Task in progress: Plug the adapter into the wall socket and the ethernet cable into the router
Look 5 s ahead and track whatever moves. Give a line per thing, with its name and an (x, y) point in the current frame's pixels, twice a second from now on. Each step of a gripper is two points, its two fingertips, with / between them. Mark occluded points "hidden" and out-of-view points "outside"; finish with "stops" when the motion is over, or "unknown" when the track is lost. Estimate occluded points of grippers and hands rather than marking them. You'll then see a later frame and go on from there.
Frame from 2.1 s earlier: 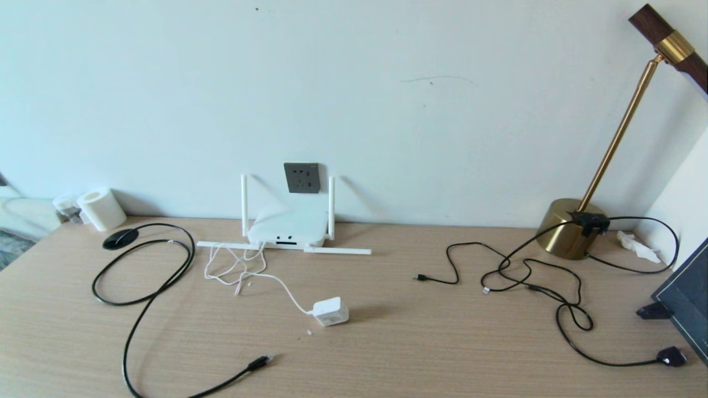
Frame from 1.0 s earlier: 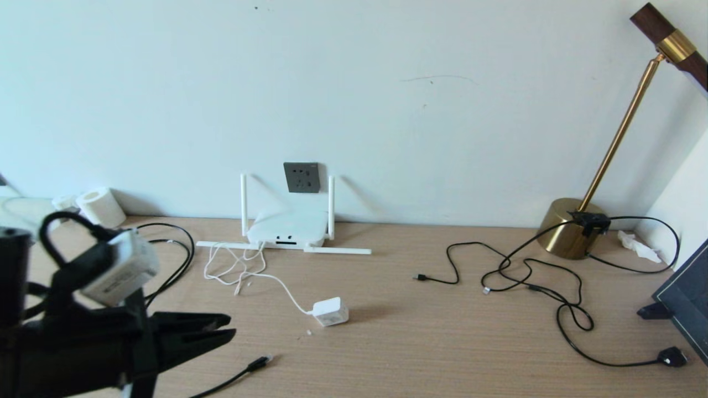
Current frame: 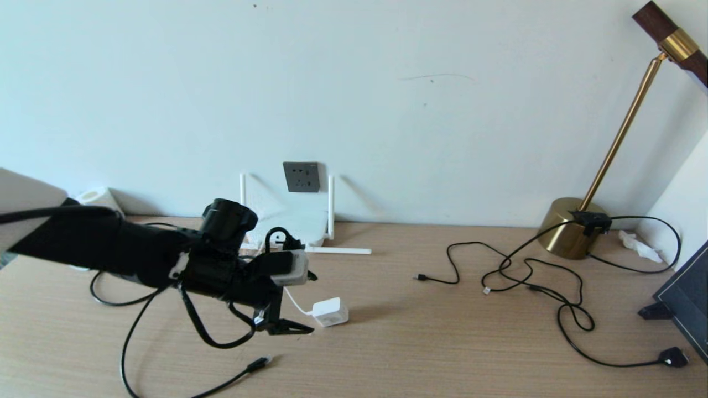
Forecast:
white power adapter: (330, 312) (330, 312) (330, 312) (330, 312) (330, 312) (329, 312) (328, 312) (328, 313) (299, 312) (239, 279) (187, 220)
black gripper: (314, 329)/(317, 279) (313, 341)/(324, 288) (321, 335)/(329, 285) (326, 336)/(332, 287) (331, 339)/(336, 290) (334, 337)/(336, 293) (333, 331)/(333, 297) (333, 324)/(330, 300) (303, 324)/(299, 300) (246, 291)/(235, 267) (202, 224)/(182, 211)

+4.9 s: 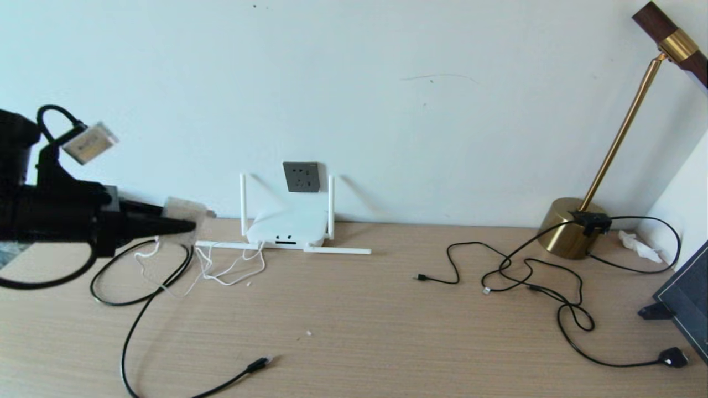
white power adapter: (183, 221) (218, 213) (253, 186) (262, 171) (267, 166) (277, 174) (281, 179) (285, 181) (290, 181) stops
black gripper: (197, 226)/(177, 211) (233, 213)/(214, 207) (267, 184)/(246, 187) (275, 168)/(251, 172) (279, 163)/(256, 166) (289, 171)/(267, 174) (293, 176)/(272, 179) (296, 179)/(276, 183) (300, 180)/(280, 184) stops

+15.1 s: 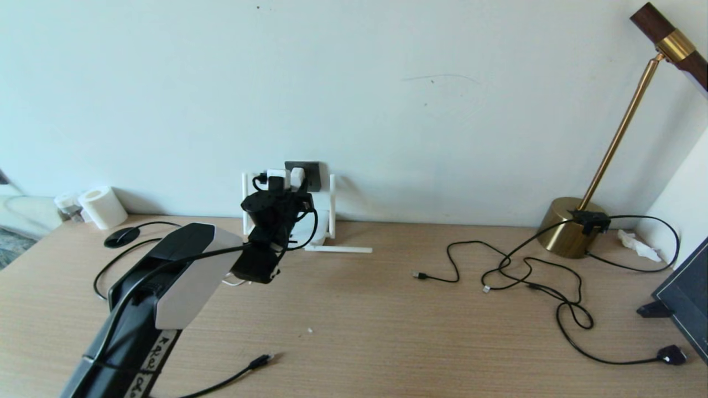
black gripper: (308, 177)/(288, 180) (309, 177)/(289, 180) (309, 177)/(289, 180) (309, 177)/(289, 180) (309, 177)/(289, 180) (309, 178)/(290, 180) (310, 178)/(290, 180) (310, 178)/(290, 180) (310, 178)/(290, 180) (316, 189)/(285, 187) (322, 188)/(278, 187)

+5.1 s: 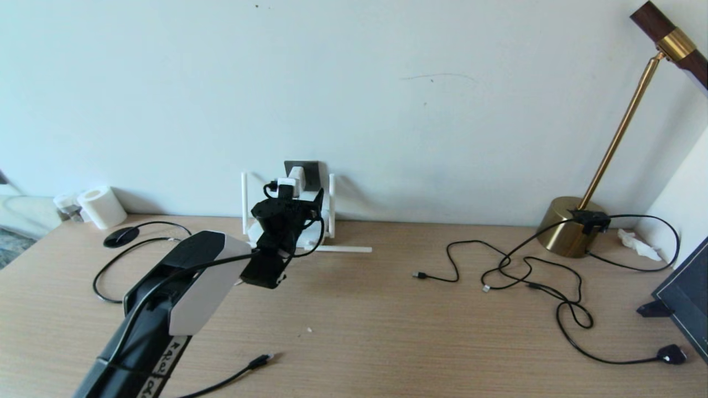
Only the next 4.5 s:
black gripper: (323, 188)/(277, 187) (313, 187)/(264, 187) (303, 187)/(252, 188) (285, 241)/(238, 224) (270, 289)/(226, 255) outside outside outside outside outside

